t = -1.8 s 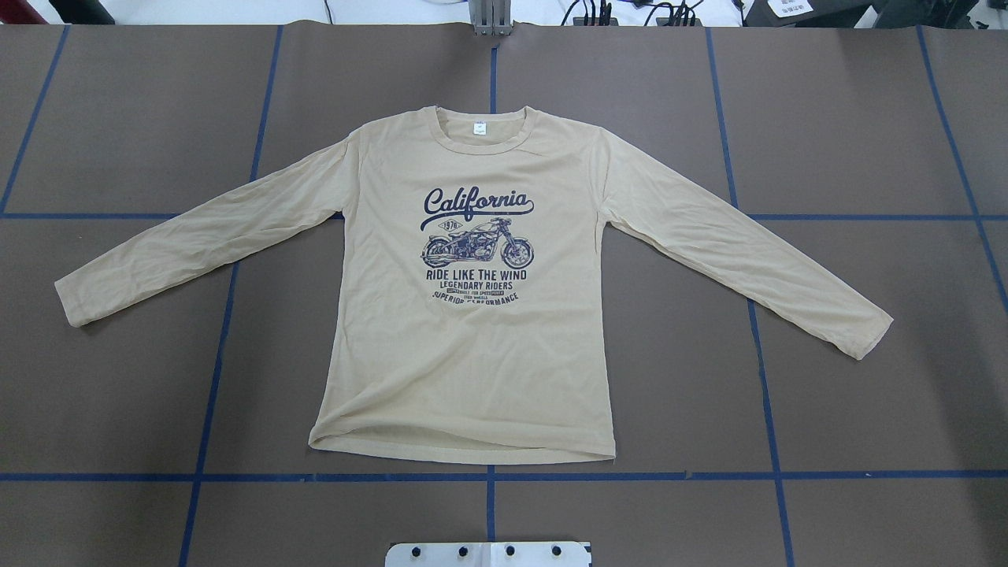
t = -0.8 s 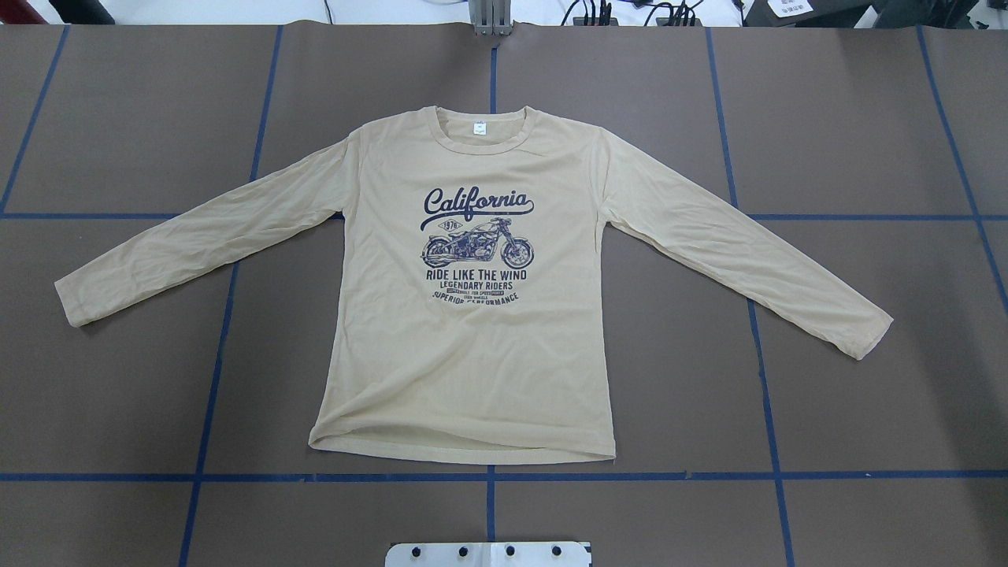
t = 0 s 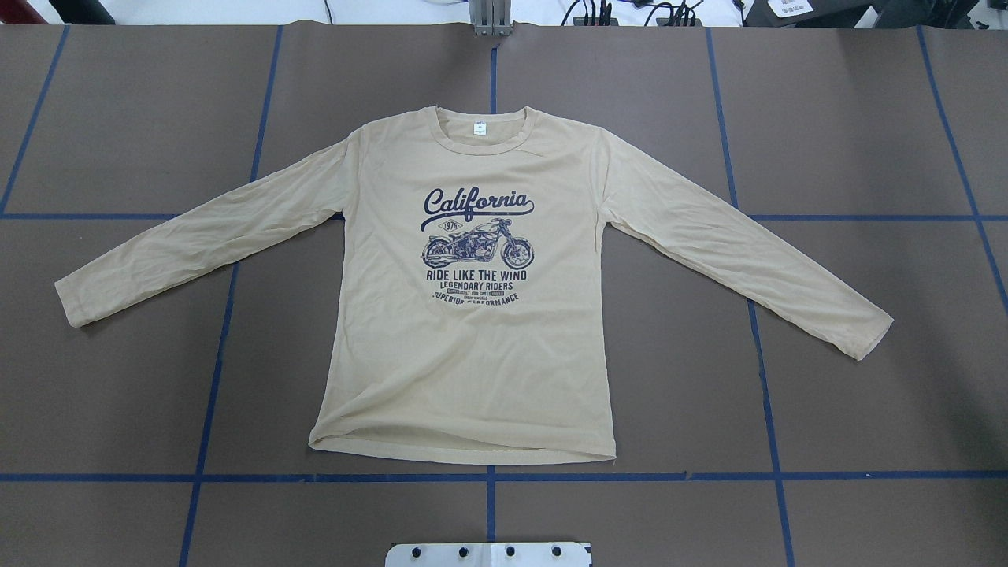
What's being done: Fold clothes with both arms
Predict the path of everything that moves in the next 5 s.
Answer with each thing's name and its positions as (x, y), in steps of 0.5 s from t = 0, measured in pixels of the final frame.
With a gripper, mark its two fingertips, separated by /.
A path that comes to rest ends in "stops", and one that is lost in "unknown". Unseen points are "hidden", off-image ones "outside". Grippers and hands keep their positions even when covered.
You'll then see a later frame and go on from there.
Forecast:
robot's right gripper: outside (952, 239)/outside (873, 264)/(930, 264) (851, 282)/(900, 286) (856, 289)/(887, 291) (875, 316)/(899, 317) (875, 325)/(895, 325) (874, 325)/(890, 325) (881, 323)/(888, 323) (887, 308)/(888, 308) (834, 242)/(835, 242)

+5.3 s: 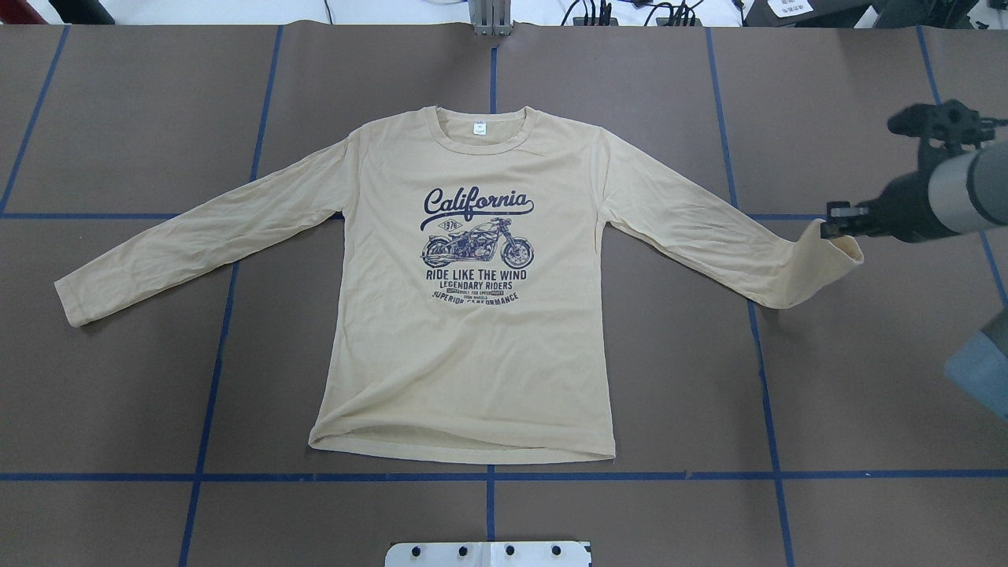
cream long-sleeve shirt: (471, 276) (456, 277) (447, 277) (442, 277) (437, 281) stops
robot's right gripper: (772, 208)/(773, 208) (639, 167)/(639, 167) (510, 117)/(511, 117) (421, 126)/(421, 126) (368, 134)/(368, 134) (332, 134)/(334, 134) (301, 122)/(355, 127) (377, 88)/(442, 96) (524, 19)/(588, 44) (672, 2)/(730, 34) (840, 109)/(899, 115)

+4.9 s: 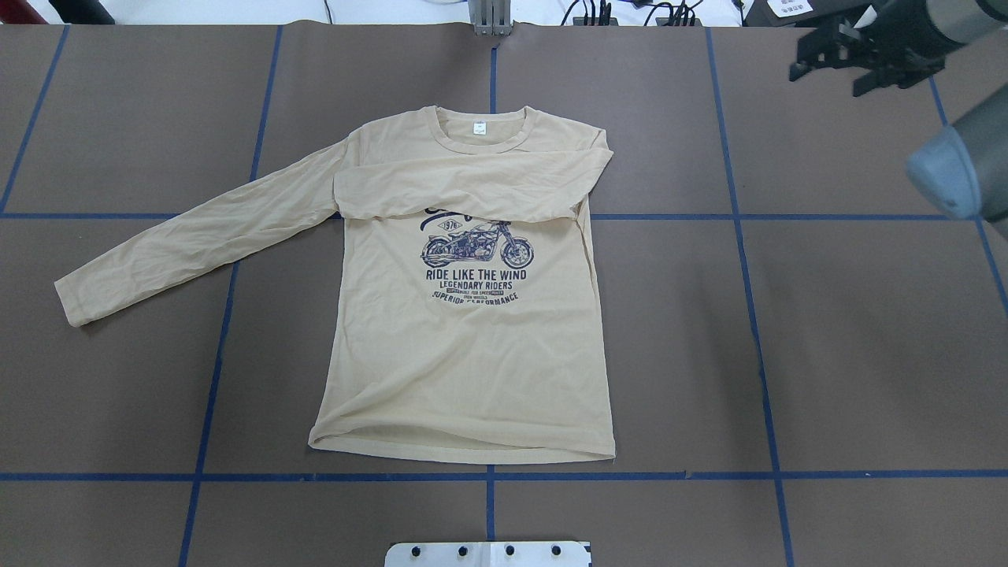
robot's left gripper: outside outside/(37, 184) (11, 251)/(69, 256) (34, 285)/(86, 286) (45, 296)/(89, 297) (58, 307)/(98, 309) (75, 313)/(101, 315) (79, 315)/(97, 316) (92, 311)/(93, 312) (139, 275)/(140, 275) (259, 191)/(261, 191)
robot's right gripper: (792, 77)/(851, 90) (972, 176)/outside outside outside outside outside outside stops

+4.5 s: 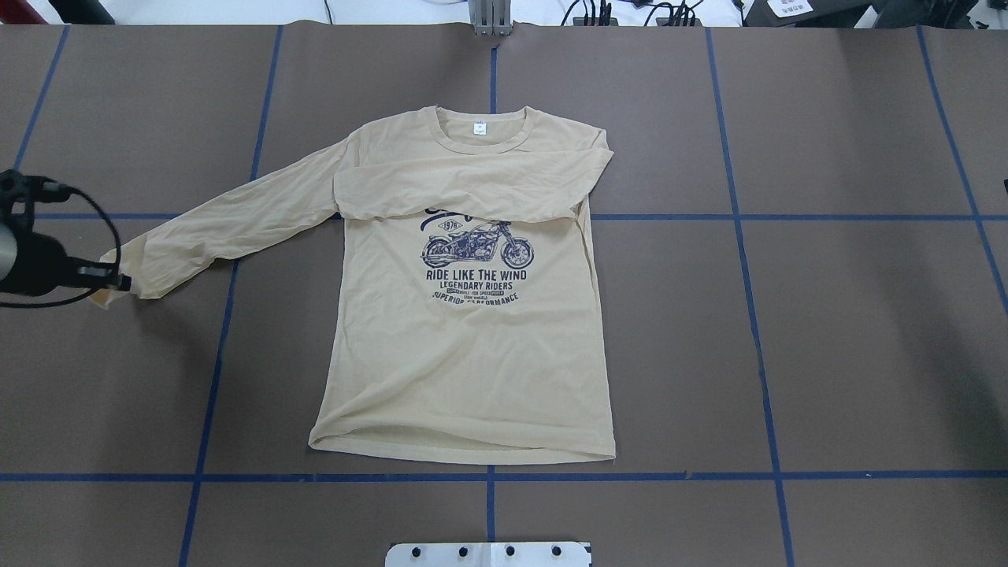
cream long-sleeve shirt: (441, 282) (450, 284) (460, 285) (467, 287) stops
robot's left gripper: (130, 282)/(131, 282) (251, 197)/(252, 197) (351, 130)/(352, 130) (457, 80)/(459, 80) (544, 141)/(545, 141) (587, 165)/(600, 158) (585, 168)/(640, 141) (491, 204)/(554, 195) (344, 258)/(405, 264) (272, 305)/(329, 316) (273, 354)/(326, 363)
robot's right gripper: outside (1006, 188)/outside (1006, 187)/outside (1006, 187)/outside (1006, 185)/outside (1006, 185)/outside (993, 178)/outside (905, 181)/(963, 184) (790, 239)/(851, 249) (715, 344)/(778, 354) (683, 392)/(747, 400)

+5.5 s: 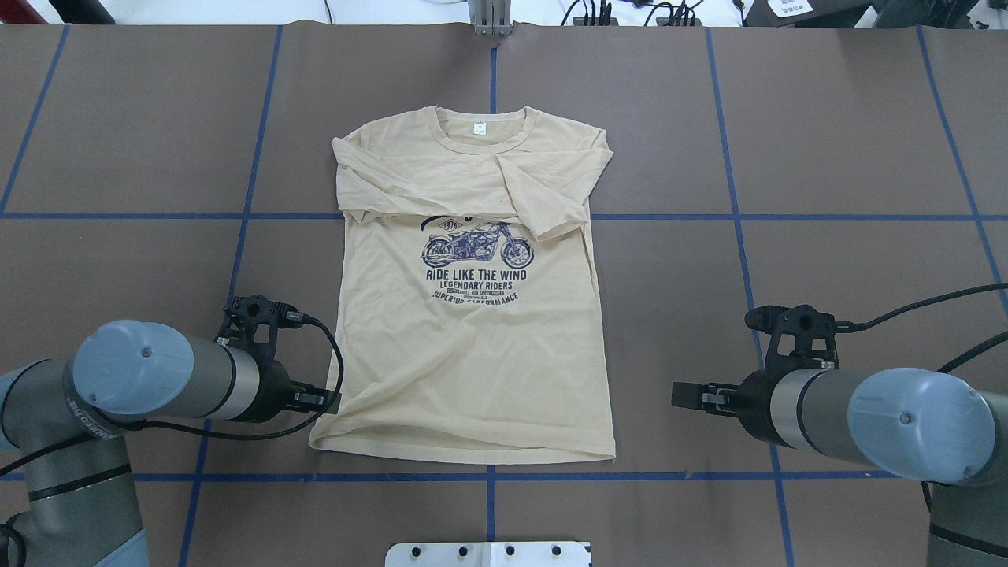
robot's left gripper: (298, 396)/(336, 403) (309, 422)/(340, 428) (313, 425)/(334, 429) (325, 427)/(325, 427) stops
robot's right gripper: (679, 395)/(742, 402) (677, 394)/(740, 402) (676, 394)/(740, 402) (662, 392)/(726, 400) (603, 401)/(665, 414) (582, 424)/(632, 434) (586, 432)/(628, 440) (587, 436)/(624, 443) (588, 440)/(623, 446) (596, 442)/(601, 443) (597, 435)/(598, 435)

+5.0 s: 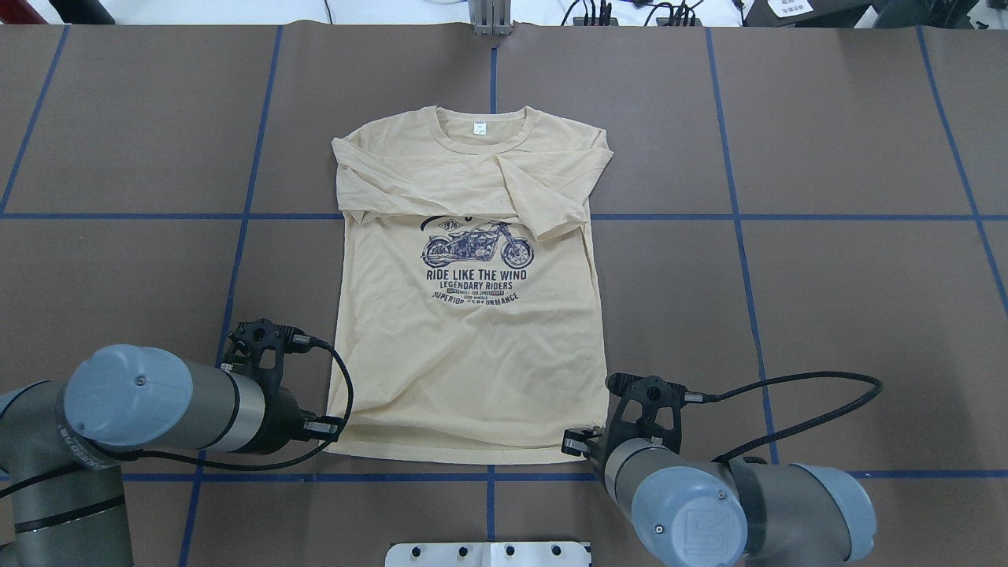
cream long-sleeve shirt: (471, 290) (469, 317) (466, 403) (460, 386) (455, 347) (452, 328) (452, 323) stops
robot's left gripper: (331, 430)/(331, 430) (325, 470)/(325, 470) (283, 548)/(283, 548) (305, 486)/(305, 486) (323, 357)/(323, 357) (315, 284)/(315, 284) (324, 266)/(324, 266) (312, 253)/(312, 253) (304, 246)/(304, 246) (288, 234)/(322, 237) (256, 263)/(314, 269)
robot's right gripper: (597, 435)/(598, 435) (616, 427)/(617, 428) (657, 509)/(659, 509) (633, 445)/(634, 445) (596, 347)/(598, 347) (575, 280)/(576, 280) (569, 249)/(570, 249) (573, 240)/(574, 241) (582, 229)/(583, 230) (573, 218)/(597, 222) (578, 197)/(636, 207)

